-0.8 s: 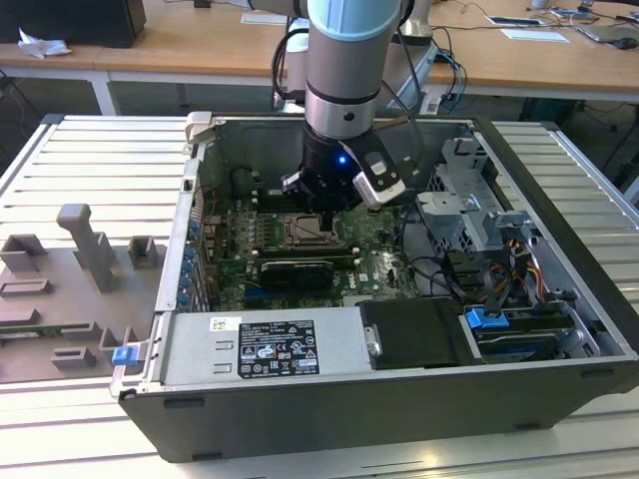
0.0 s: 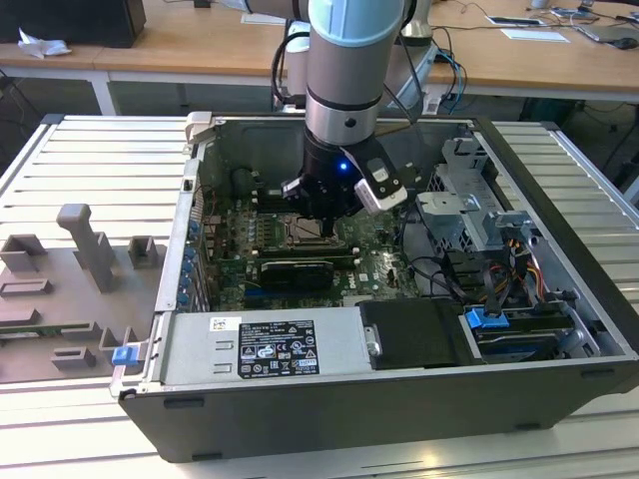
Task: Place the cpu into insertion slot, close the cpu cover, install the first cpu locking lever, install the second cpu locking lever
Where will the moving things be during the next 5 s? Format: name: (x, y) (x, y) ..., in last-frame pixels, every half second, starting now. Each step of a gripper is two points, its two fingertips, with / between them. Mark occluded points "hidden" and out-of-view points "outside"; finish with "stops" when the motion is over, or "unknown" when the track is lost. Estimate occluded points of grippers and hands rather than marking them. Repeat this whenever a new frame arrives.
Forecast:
gripper: (327, 235)/(326, 235) (327, 238)/(326, 238) (325, 240)/(325, 240) (325, 242)/(324, 242) (319, 235)/(319, 235) (308, 237)/(308, 237) (307, 241)/(307, 241) stops

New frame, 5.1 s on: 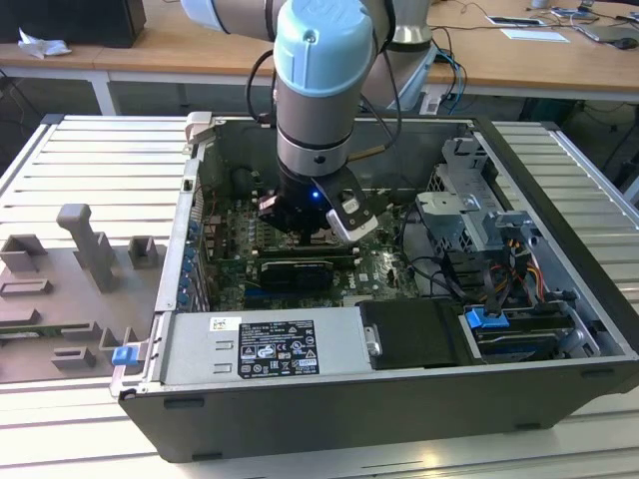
gripper: (306, 244)/(305, 244) (299, 246)/(299, 246) (291, 246)/(291, 246) (288, 247)/(287, 247) (287, 249)/(287, 249) (286, 250)/(285, 250) (285, 250)/(285, 250) stops

